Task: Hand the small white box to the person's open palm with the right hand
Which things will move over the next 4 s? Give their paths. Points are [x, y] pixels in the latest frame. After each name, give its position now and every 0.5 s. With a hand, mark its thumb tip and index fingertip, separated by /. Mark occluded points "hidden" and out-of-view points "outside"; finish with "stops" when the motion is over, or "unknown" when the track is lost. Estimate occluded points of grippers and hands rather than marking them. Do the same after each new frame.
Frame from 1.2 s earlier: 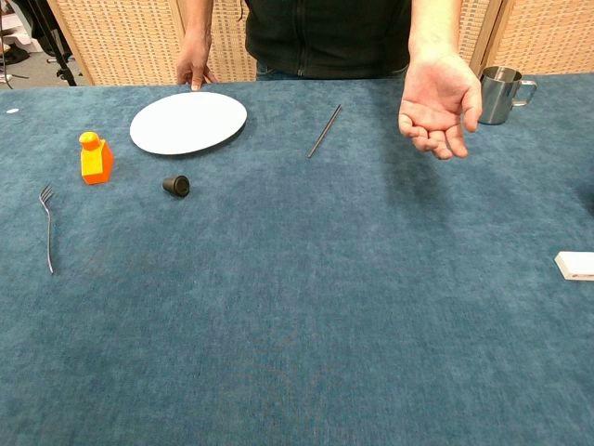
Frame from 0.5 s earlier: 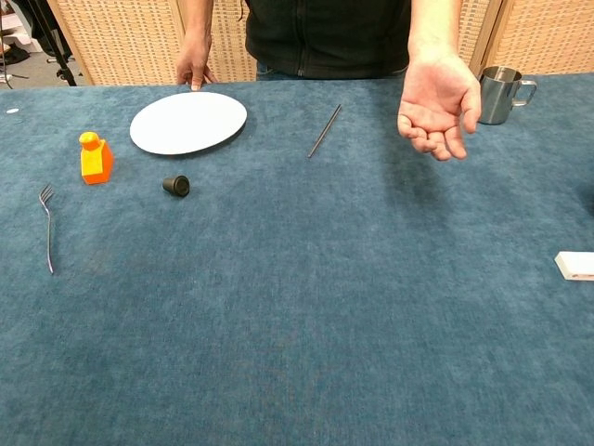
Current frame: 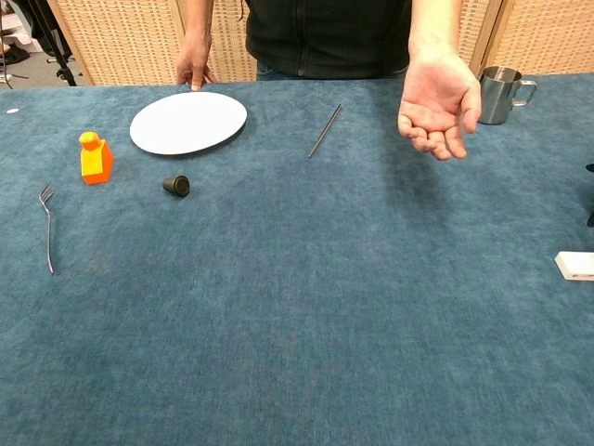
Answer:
small white box: [583, 266] [583, 266] [581, 264] [583, 251] [592, 207] [569, 108] [470, 71] [450, 116] [444, 125]
black five-fingered robot hand: [592, 243]/[586, 167] [592, 247]/[567, 167] [592, 260]/[553, 174] [592, 260]/[555, 167] [592, 240]/[572, 139] outside [479, 85]/[463, 0] [476, 113]/[450, 2] [553, 107]/[539, 1]

